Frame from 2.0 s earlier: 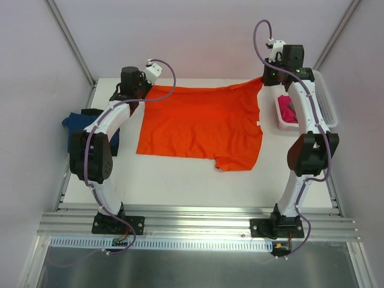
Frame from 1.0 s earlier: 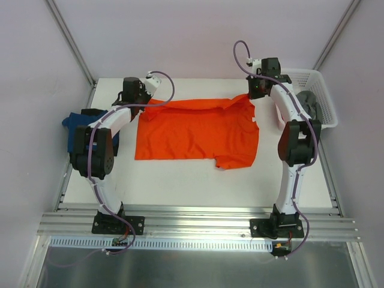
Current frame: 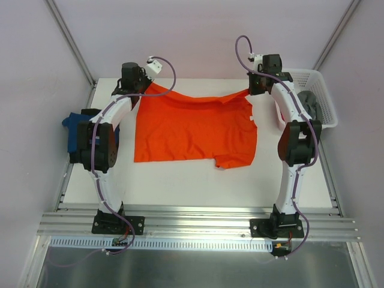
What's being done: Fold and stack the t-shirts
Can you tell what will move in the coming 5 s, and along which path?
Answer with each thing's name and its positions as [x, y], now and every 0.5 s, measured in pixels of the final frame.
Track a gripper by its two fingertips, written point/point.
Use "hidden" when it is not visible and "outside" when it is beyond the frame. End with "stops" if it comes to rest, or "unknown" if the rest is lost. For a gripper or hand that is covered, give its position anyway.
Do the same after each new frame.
robot's left gripper: [143, 81]/[143, 81] [134, 82]/[150, 92] [145, 68]/[159, 74] [152, 92]/[163, 91] [150, 94]/[161, 92] [148, 91]/[158, 89] [150, 95]/[159, 91] [154, 95]/[157, 94] [158, 94]/[158, 94] [157, 96]/[157, 96] [140, 84]/[140, 84]
robot's right gripper: [249, 92]/[249, 92] [250, 92]/[250, 92] [249, 92]/[249, 92] [247, 95]/[247, 95] [242, 97]/[242, 97] [241, 97]/[241, 97] [240, 96]/[240, 96] stops

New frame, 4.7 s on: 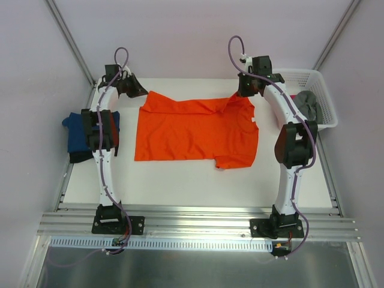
robot's left gripper: [147, 92]/[148, 92] [142, 90]/[142, 90] [144, 102]/[144, 102] [136, 104]/[136, 104] [136, 106]/[137, 106] [131, 97]/[138, 93] [166, 108]/[178, 106] [154, 121]/[168, 120] [155, 139]/[167, 137] [157, 146]/[168, 143] [159, 146]/[170, 142]
robot's right gripper: [238, 95]/[238, 95] [240, 98]/[240, 98] [240, 103]/[240, 103] [242, 112]/[242, 112] [244, 120]/[245, 120] [238, 120]/[247, 119] [226, 103]/[239, 105] [247, 129]/[259, 136] [247, 153]/[259, 160] [246, 156]/[258, 162] [245, 152]/[255, 158]

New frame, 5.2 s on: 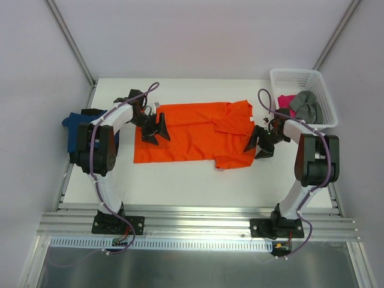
robot's right gripper: [244, 151]/[255, 157] [237, 155]/[248, 162] [234, 134]/[244, 141] [236, 125]/[246, 131] [241, 156]/[252, 162] [240, 157]/[251, 164] [236, 154]/[247, 160] [230, 154]/[241, 160] [235, 137]/[245, 144] [236, 129]/[247, 136] [239, 159]/[250, 166]

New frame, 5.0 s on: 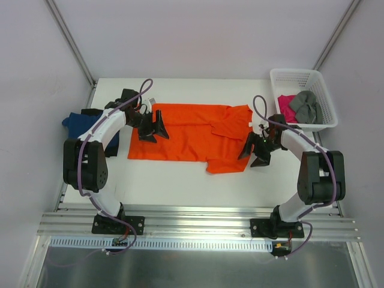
robot's left gripper: [157, 141]/[169, 137] [158, 141]/[169, 137] [158, 141]/[169, 138] [158, 141]/[169, 137] [158, 142]/[169, 138] [157, 142]/[169, 138] [156, 140]/[167, 136] [156, 139]/[167, 135] [154, 139]/[166, 135] [154, 139]/[165, 134] [153, 136]/[164, 131]
robot's right gripper: [239, 159]/[250, 165] [232, 163]/[244, 168] [226, 161]/[236, 165] [230, 162]/[232, 163] [235, 142]/[235, 142] [231, 130]/[240, 135] [239, 150]/[247, 155] [229, 156]/[237, 161] [212, 144]/[220, 147] [216, 133]/[222, 135] [230, 152]/[236, 150]

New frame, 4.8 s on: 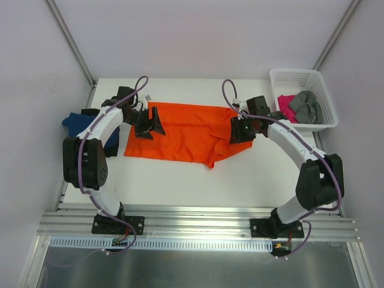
robot's left gripper: [153, 138]/[165, 133] [152, 136]/[164, 132] [152, 136]/[164, 132] [151, 137]/[163, 133] [148, 137]/[160, 134] [126, 138]/[136, 137] [128, 152]/[137, 151] [130, 153]/[137, 152] [130, 158]/[137, 156] [134, 159]/[135, 159] [136, 156]/[136, 156]
robot's right gripper: [230, 143]/[235, 142] [226, 159]/[230, 154] [222, 156]/[225, 151] [216, 146]/[218, 145] [218, 143]/[218, 143] [223, 130]/[223, 130] [233, 138]/[233, 138] [243, 137]/[243, 137] stops

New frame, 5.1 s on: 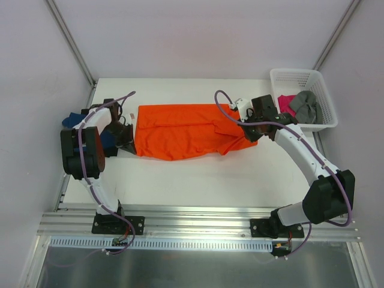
robot's left gripper: [136, 153]/[136, 153] [135, 148]/[136, 148] [134, 138]/[134, 138] [134, 130]/[134, 130] [133, 124]/[134, 124] [130, 126]/[144, 124] [136, 124]/[150, 122] [143, 128]/[156, 127] [143, 133]/[155, 132] [148, 159]/[161, 160] [155, 160]/[168, 165]
robot's right gripper: [246, 137]/[246, 137] [248, 134]/[248, 134] [248, 126]/[248, 126] [246, 123]/[246, 123] [248, 114]/[248, 114] [245, 116]/[249, 114] [234, 115]/[246, 108] [219, 129]/[229, 126] [221, 132]/[231, 133] [221, 126]/[231, 128] [220, 119]/[229, 121]

